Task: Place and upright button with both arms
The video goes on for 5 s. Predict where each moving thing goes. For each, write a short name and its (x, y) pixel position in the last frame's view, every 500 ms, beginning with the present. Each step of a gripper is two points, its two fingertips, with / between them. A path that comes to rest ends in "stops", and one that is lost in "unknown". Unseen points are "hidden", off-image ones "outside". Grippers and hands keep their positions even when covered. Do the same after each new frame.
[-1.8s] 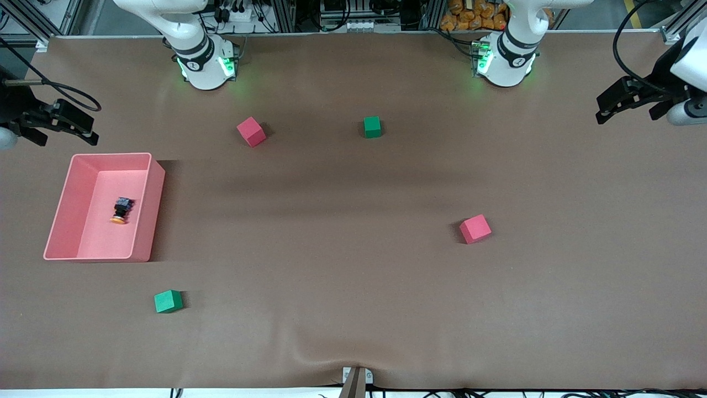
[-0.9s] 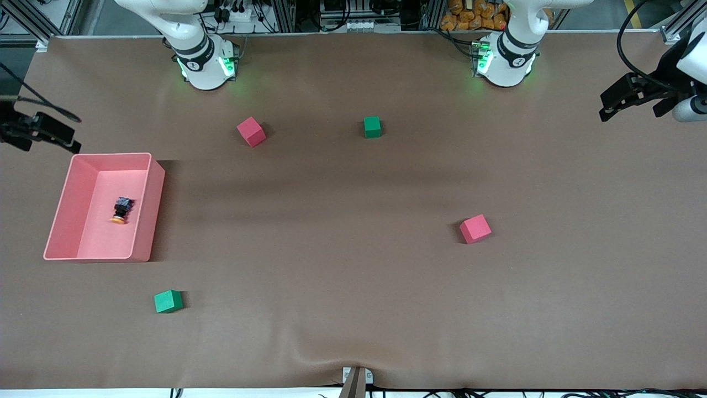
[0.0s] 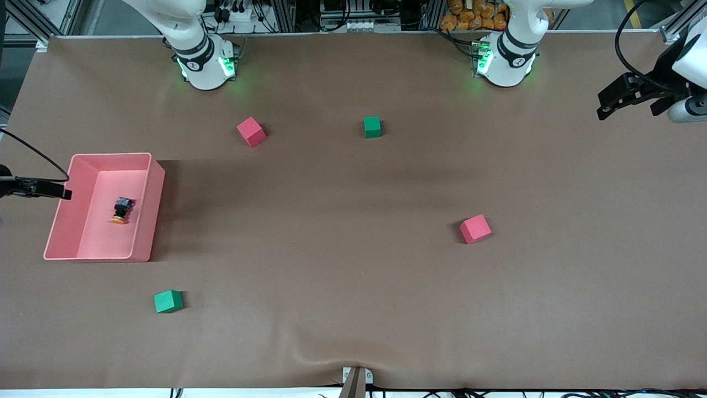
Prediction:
black push button with orange cap: (122, 210) (122, 210) (122, 210) (121, 210) (120, 210) (118, 211) (113, 211) (90, 213) (155, 219) (248, 225) (328, 223)
robot's right gripper: (32, 193)/(68, 195) (61, 200)/(93, 199) (79, 209)/(108, 207) (96, 214)/(123, 212) (104, 214)/(129, 213) (113, 215)/(126, 214) (112, 216)/(121, 215) (87, 218)/(96, 217) (124, 223)/(135, 222) (237, 234)/(249, 234) (330, 226)/(341, 225)

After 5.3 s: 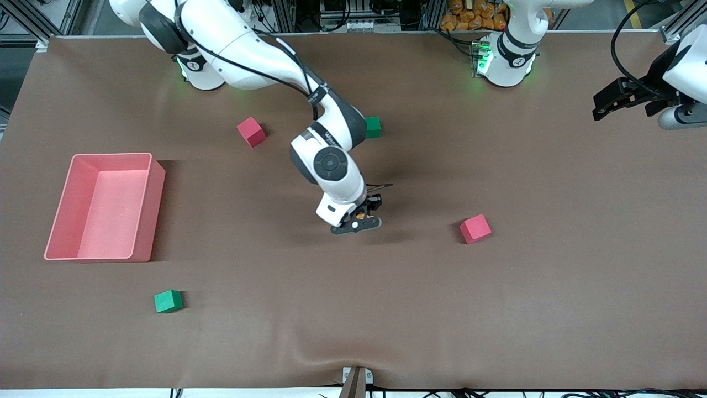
robot's left gripper: (597, 117)/(646, 112) (583, 129)/(631, 125) (556, 138)/(602, 136) (497, 153)/(539, 156) (432, 166)/(468, 169) (394, 172)/(426, 174) (356, 192)/(386, 191) (352, 199)/(379, 198) (353, 198)/(374, 198) stops
robot's right gripper: (357, 215)/(367, 212) (362, 211)/(371, 209) (355, 218)/(382, 213) (306, 248)/(339, 247) (191, 237)/(229, 241) (94, 214)/(135, 215) (37, 163)/(80, 171) (52, 145)/(92, 156) (60, 140)/(99, 152) (62, 139)/(102, 149) (52, 137)/(95, 142)

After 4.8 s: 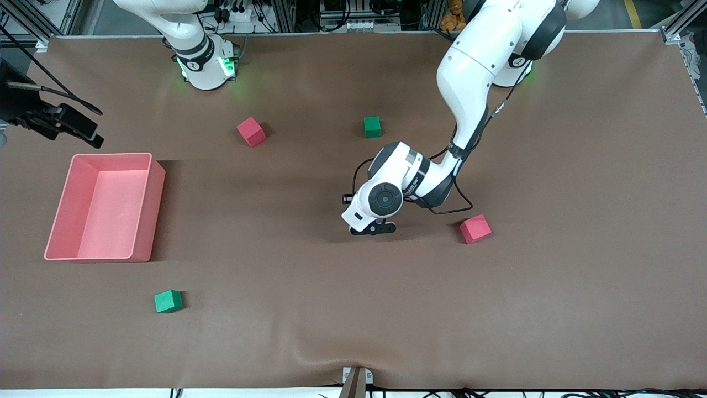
black push button with orange cap: hidden hidden hidden hidden hidden hidden (339, 215) (327, 216) stops
robot's left gripper: (352, 198)/(372, 197) (353, 200)/(372, 199) (356, 201)/(369, 200) (356, 201)/(368, 200) (346, 200)/(358, 198) (333, 201)/(346, 198) (326, 212)/(339, 209) (315, 211)/(328, 208) (311, 214)/(325, 212) (316, 224)/(329, 223) (316, 222)/(329, 221)
robot's right gripper: (58, 136)/(99, 144) (50, 136)/(93, 142) (44, 134)/(89, 140) stops

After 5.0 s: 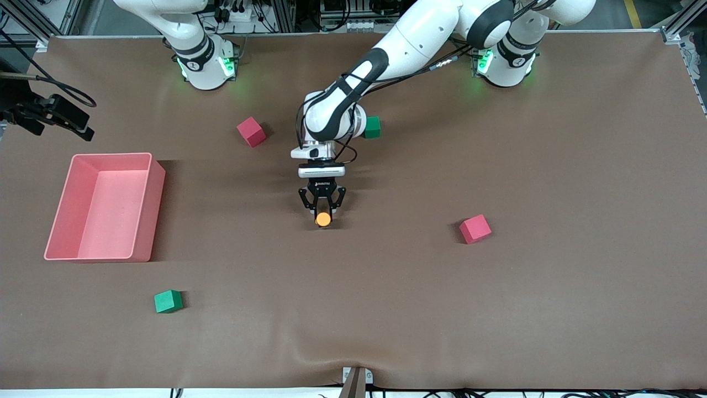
robot's left gripper: (316, 222)/(329, 221) (322, 224)/(334, 224) (314, 218)/(340, 216) (302, 195)/(329, 191) (296, 166)/(323, 157) (311, 155)/(342, 143) (387, 156)/(428, 145) (478, 181)/(525, 178) (570, 191)/(617, 194) (597, 164)/(643, 164) (605, 134)/(653, 134)

